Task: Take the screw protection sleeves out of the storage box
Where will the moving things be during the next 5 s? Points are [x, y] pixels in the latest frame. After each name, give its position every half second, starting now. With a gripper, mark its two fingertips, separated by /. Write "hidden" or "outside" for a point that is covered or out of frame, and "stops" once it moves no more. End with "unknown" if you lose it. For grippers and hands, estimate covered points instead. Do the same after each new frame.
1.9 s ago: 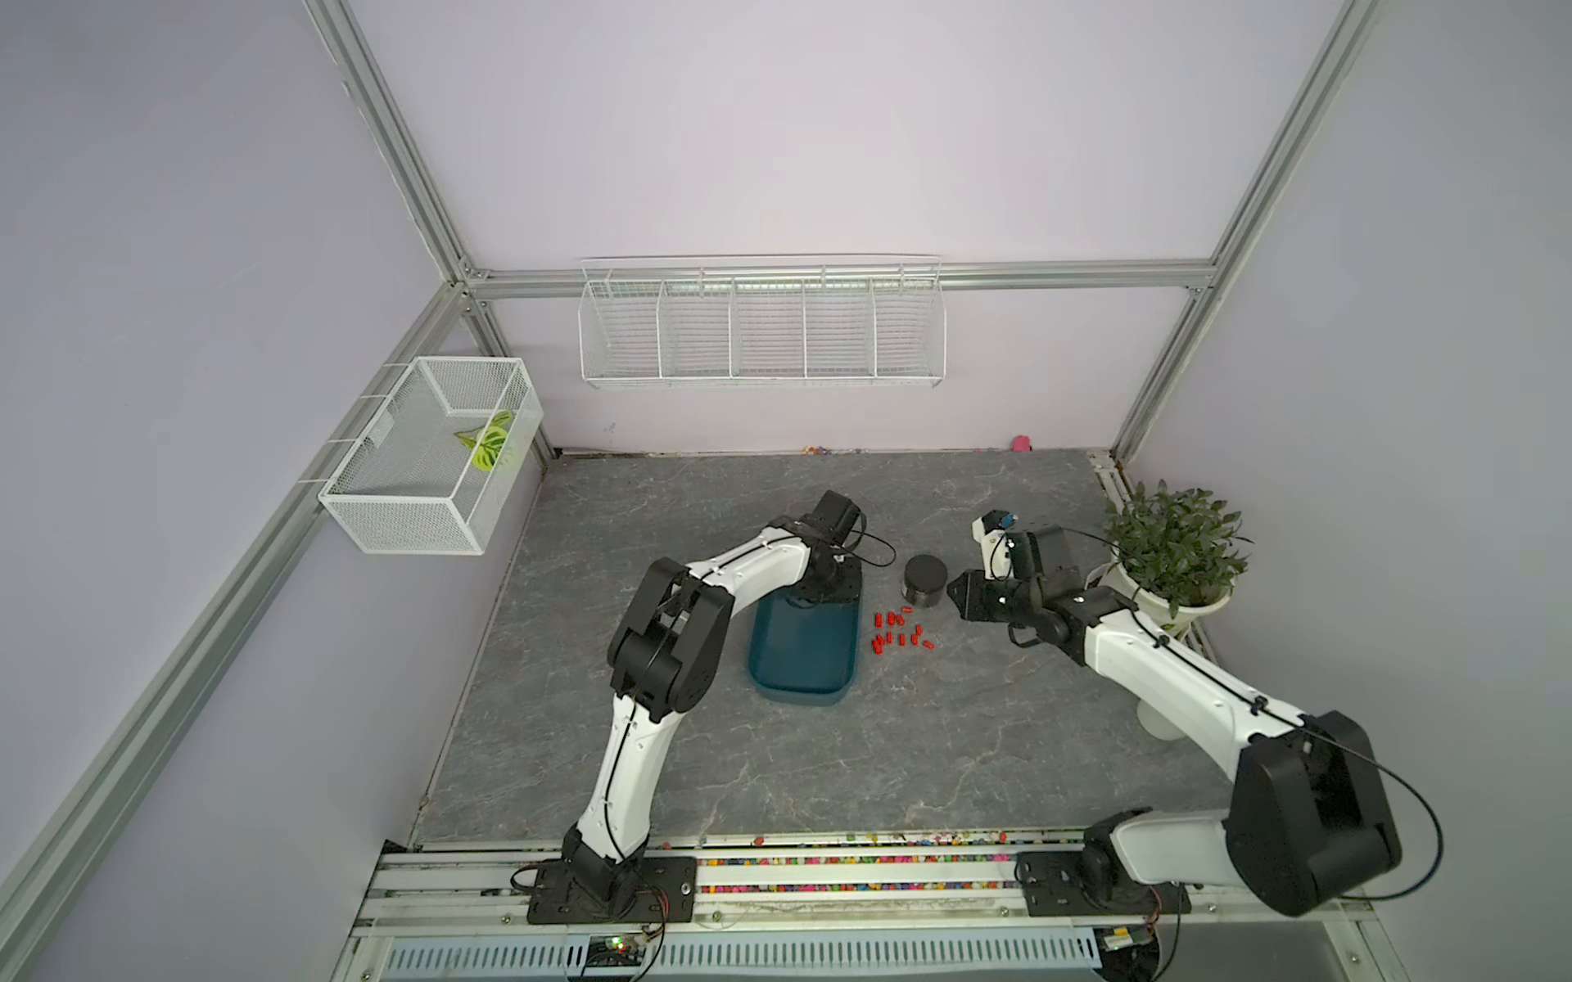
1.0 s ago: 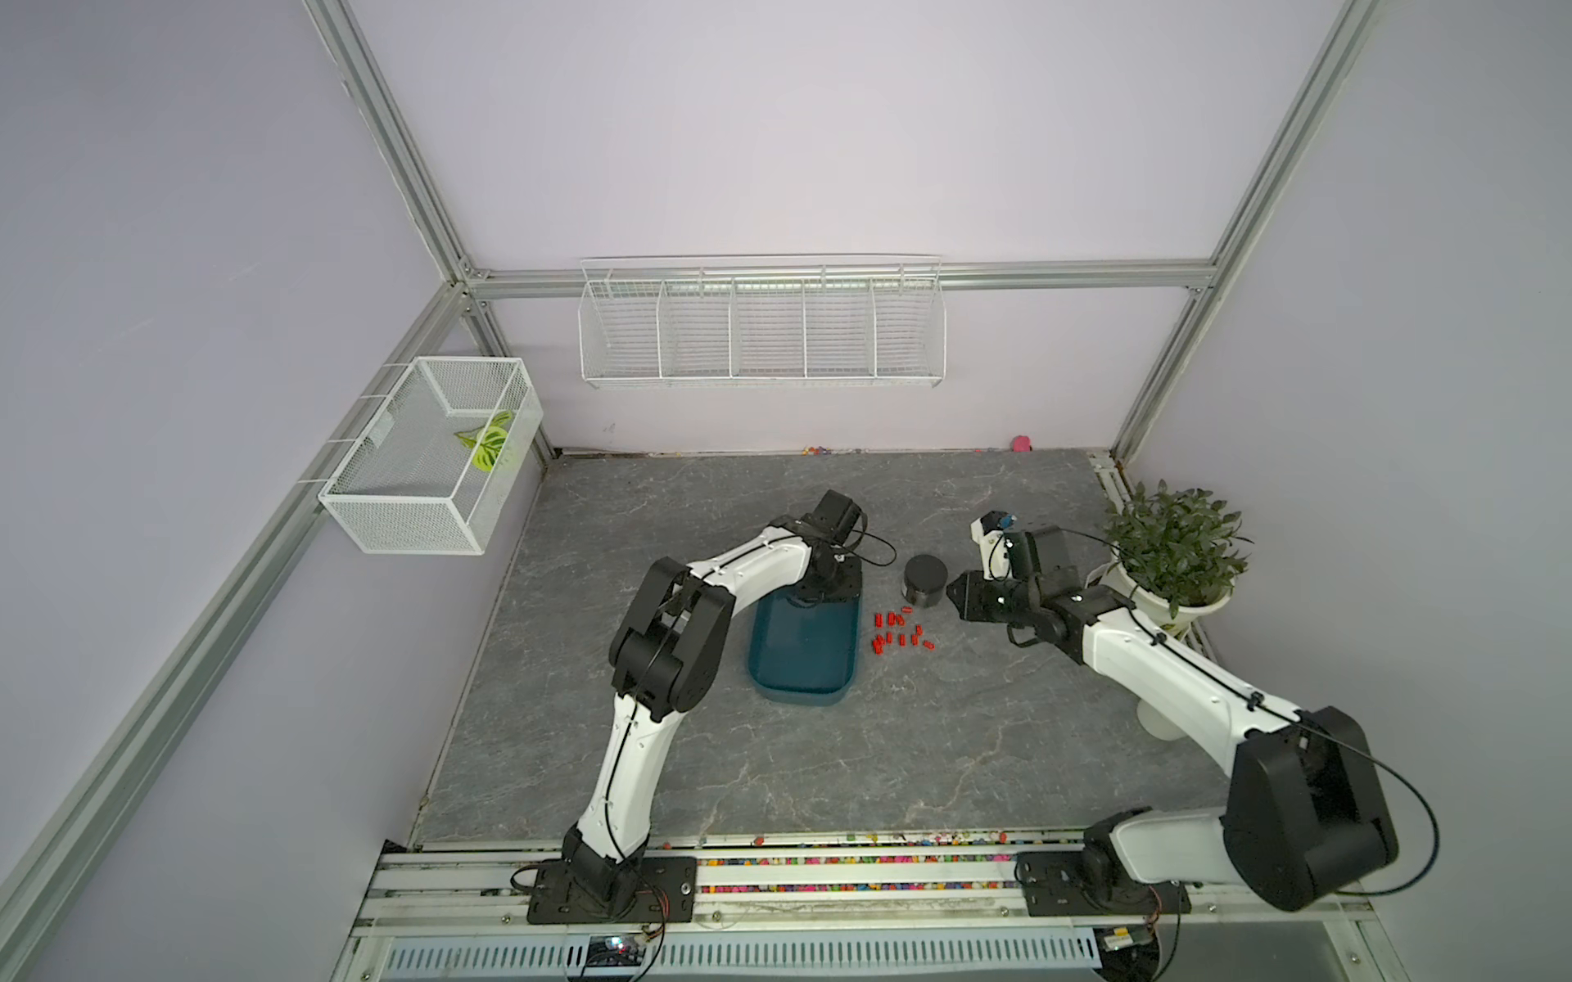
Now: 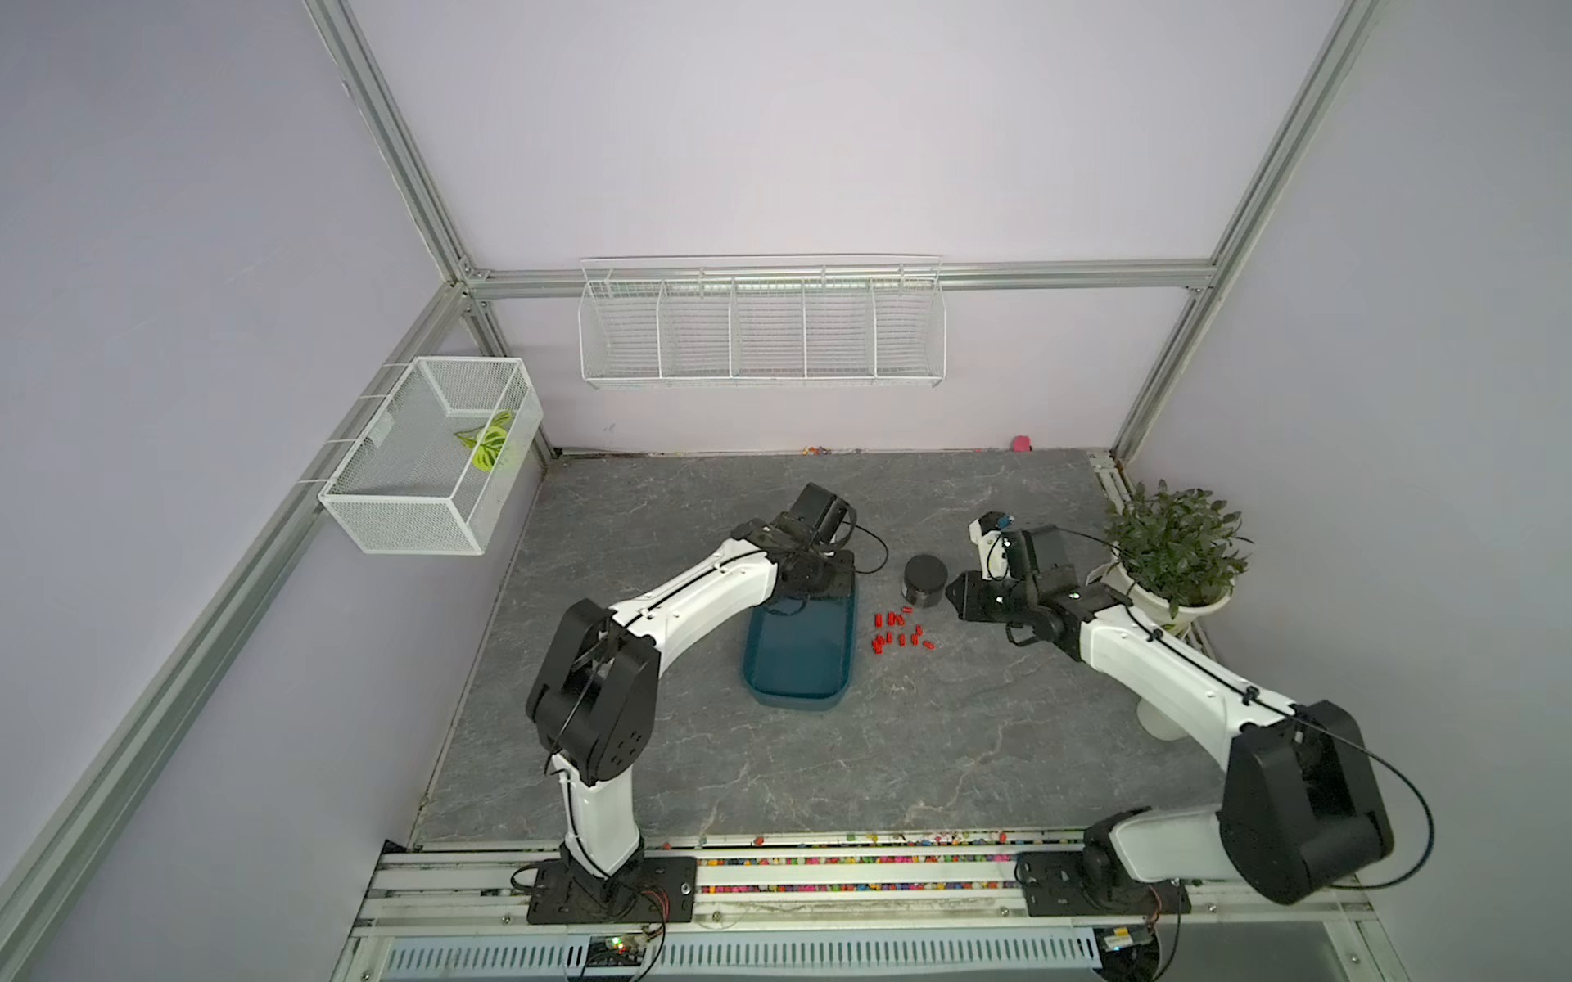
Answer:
left gripper: [830, 592]/[838, 594] [858, 588]/[864, 592] [882, 592]/[887, 597] [902, 601]/[909, 605] [919, 611]/[927, 613] [922, 622]/[930, 624] [925, 627]/[932, 630] [924, 627]/[935, 631] [924, 626]/[936, 631] [893, 618]/[905, 624] [842, 605]/[853, 613]
right gripper: [948, 589]/[951, 601] [955, 589]/[958, 601] [963, 589]/[966, 602] [973, 589]/[975, 603] [980, 589]/[982, 604] [980, 589]/[982, 604] [980, 589]/[982, 604] [980, 589]/[982, 604] [980, 589]/[982, 604] [960, 590]/[963, 605] [926, 591]/[930, 607]

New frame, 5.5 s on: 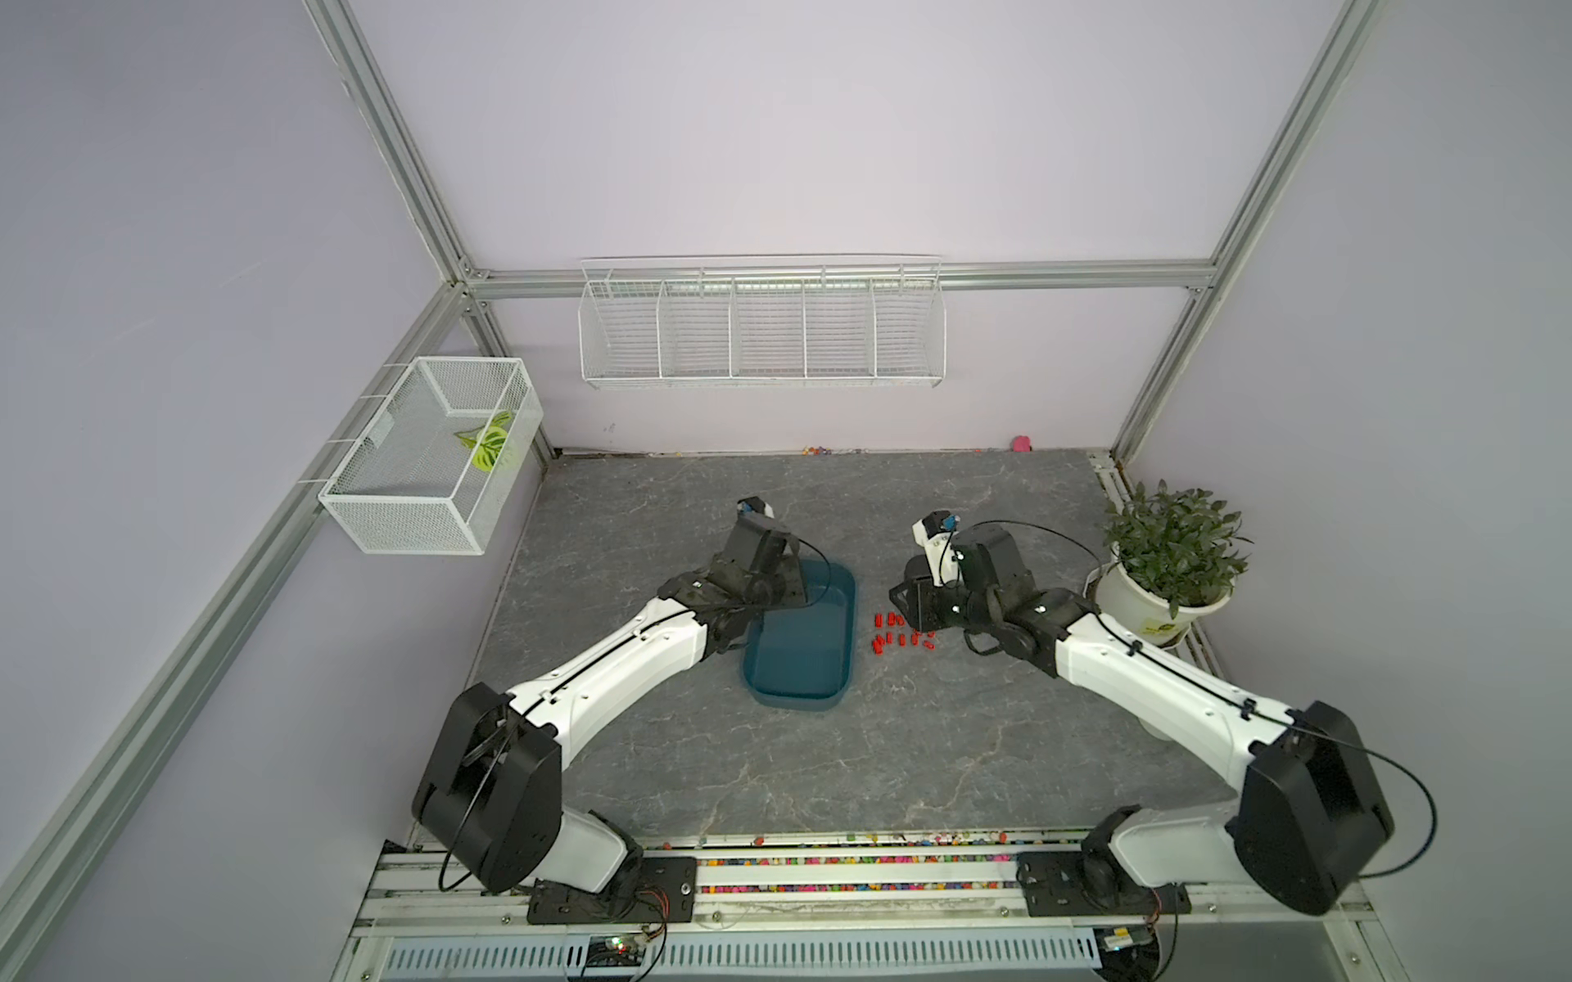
left gripper: [791, 592]/[801, 601] [760, 597]/[768, 607] [748, 597]/[755, 609] [754, 596]/[759, 608] [753, 594]/[758, 604] [749, 592]/[754, 604] [749, 592]/[754, 604] [750, 592]/[755, 604] [751, 592]/[756, 604] [752, 592]/[757, 604] [727, 562]/[737, 594]
right gripper: [892, 592]/[897, 609] [862, 600]/[873, 616] [851, 602]/[863, 613] [846, 605]/[856, 610] [844, 599]/[853, 601] [850, 587]/[857, 590] [852, 579]/[859, 582] [861, 577]/[870, 586] [870, 576]/[881, 589] [892, 584]/[901, 604] [946, 584]/[946, 616]

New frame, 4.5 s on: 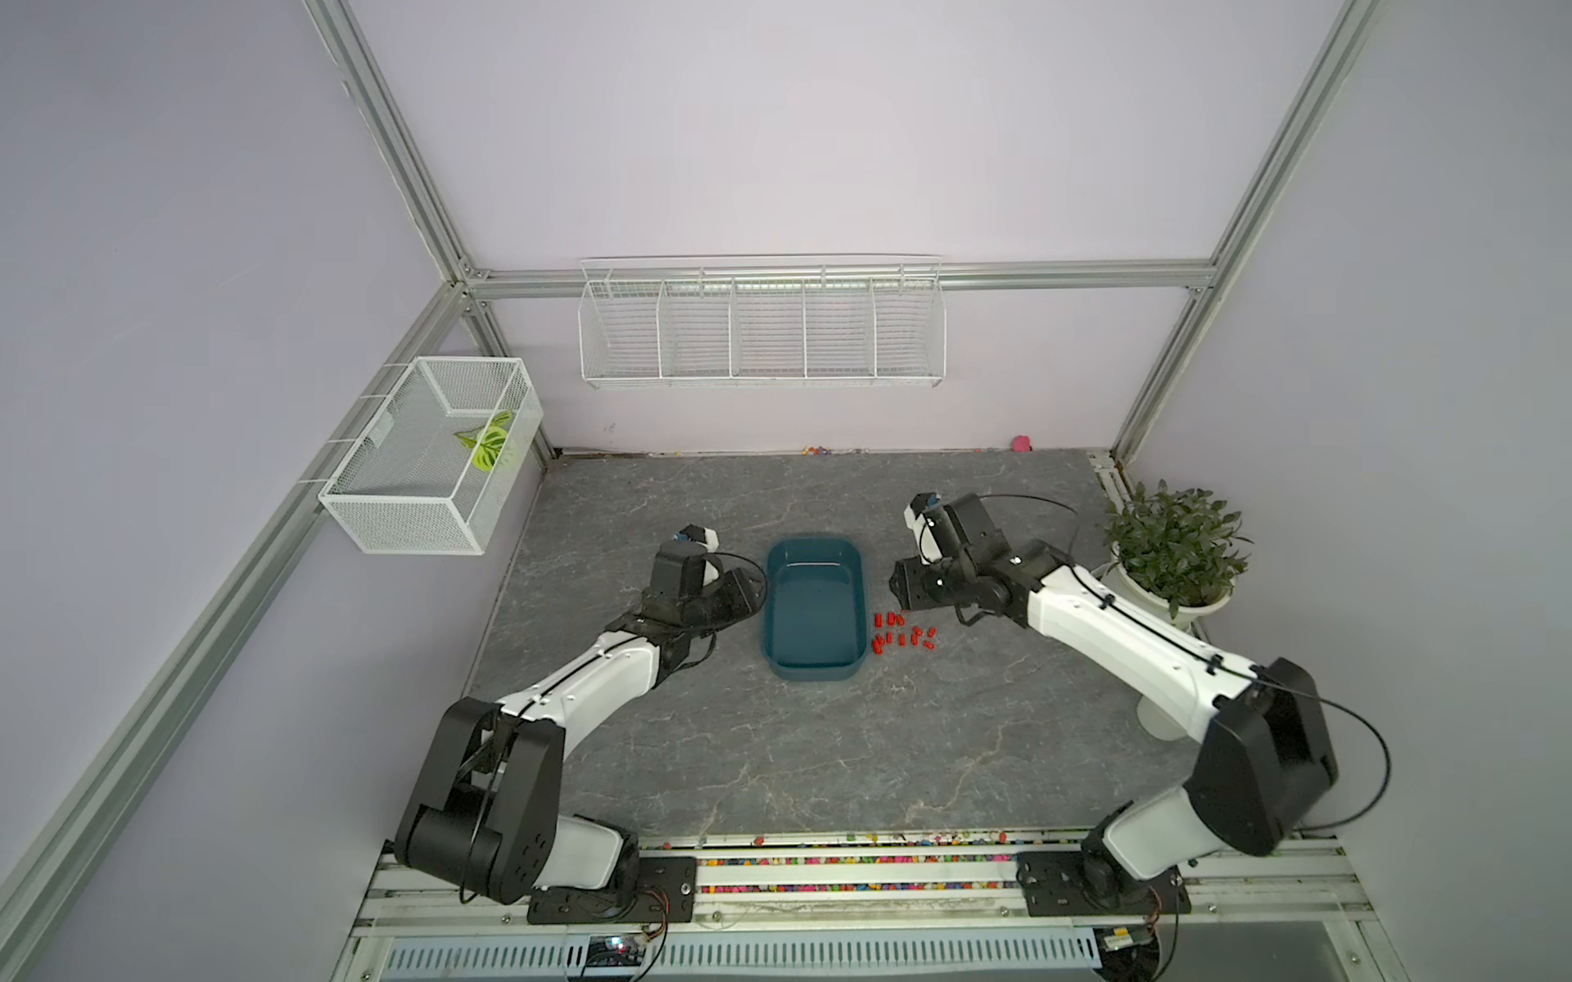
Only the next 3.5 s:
left gripper: [752, 592]/[757, 604] [727, 562]/[737, 594] [629, 574]/[651, 619] [637, 573]/[657, 617] stops
right gripper: [892, 584]/[901, 604] [946, 584]/[946, 616] [1002, 579]/[1002, 621] stops

